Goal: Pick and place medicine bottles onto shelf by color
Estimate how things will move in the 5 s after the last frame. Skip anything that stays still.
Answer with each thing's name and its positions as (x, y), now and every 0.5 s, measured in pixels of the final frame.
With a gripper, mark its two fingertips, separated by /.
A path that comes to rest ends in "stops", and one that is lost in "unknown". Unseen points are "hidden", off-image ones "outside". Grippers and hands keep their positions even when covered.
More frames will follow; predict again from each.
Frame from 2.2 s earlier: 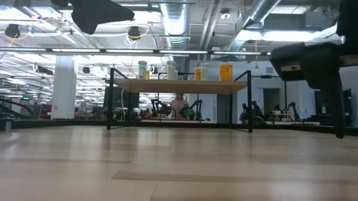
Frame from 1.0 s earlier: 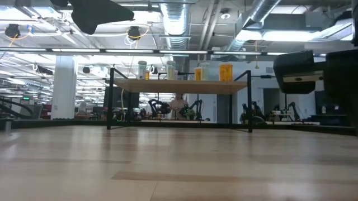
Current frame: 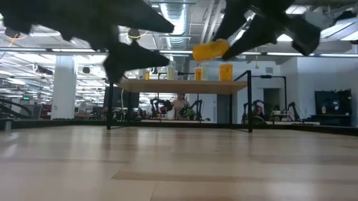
orange pill bottle: (211, 50) (211, 55) (211, 55) (206, 53) (202, 50) (201, 50) (199, 48) (190, 31) (182, 15) (178, 7) (178, 8)
robot's left gripper: (167, 59)/(171, 29) (188, 74)/(197, 47) (202, 69)/(214, 40) (204, 65)/(212, 45) (205, 64)/(211, 48) (206, 61)/(209, 54) (206, 60)/(209, 54) (197, 18)/(198, 10) (185, 6)/outside (188, 5)/outside (190, 13)/(190, 5)
robot's right gripper: (224, 59)/(214, 49) (222, 61)/(213, 50) (222, 61)/(212, 51) (222, 61)/(212, 50) (213, 55)/(204, 44) (214, 56)/(203, 42) (233, 36)/(221, 23) outside/(235, 7) outside outside outside/(181, 5)

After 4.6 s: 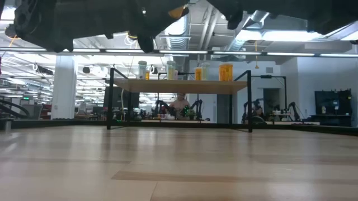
orange pill bottle: (178, 7) (178, 9) (178, 9) (178, 10) (180, 10) (208, 21) (224, 47) (231, 65) stops
robot's left gripper: (189, 7)/outside (190, 12)/(190, 4) (190, 11)/(190, 3) (190, 12)/(190, 4) (189, 22)/(191, 5) (177, 32)/(183, 16) (169, 27)/(175, 10) stops
robot's right gripper: outside outside/(179, 5) outside/(179, 3) outside outside (203, 0)/(205, 6) (222, 38)/(225, 41) (225, 55)/(229, 58) (227, 57)/(231, 60) stops

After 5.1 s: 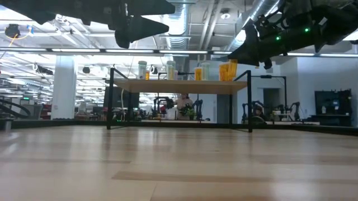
orange pill bottle: (233, 67) (230, 65) (226, 71) stops
robot's left gripper: (169, 28)/(175, 12) (169, 31)/(175, 15) (169, 32)/(175, 15) (169, 35)/(175, 19) (169, 35)/(175, 19) (169, 35)/(174, 19) (168, 36)/(174, 21) (168, 38)/(174, 23) (168, 39)/(174, 23) (164, 28)/(169, 9) (145, 1)/outside
robot's right gripper: (227, 58)/(231, 62) (225, 56)/(229, 59) (219, 67)/(224, 70) (221, 68)/(226, 70) (222, 69)/(226, 71) (221, 69)/(226, 71) (220, 69)/(227, 72) (222, 69)/(229, 72) (232, 61)/(239, 65) (244, 28)/(248, 37) outside/(250, 3)

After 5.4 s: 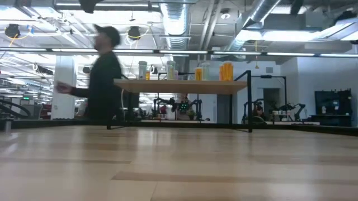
robot's left gripper: outside outside (93, 1)/(93, 1) (81, 3)/(81, 3) (80, 25)/(80, 25) (79, 32)/(79, 32) stops
robot's right gripper: outside outside (291, 6)/(291, 6) (303, 4)/(303, 4) (295, 41)/(295, 41) (286, 55)/(286, 55) stops

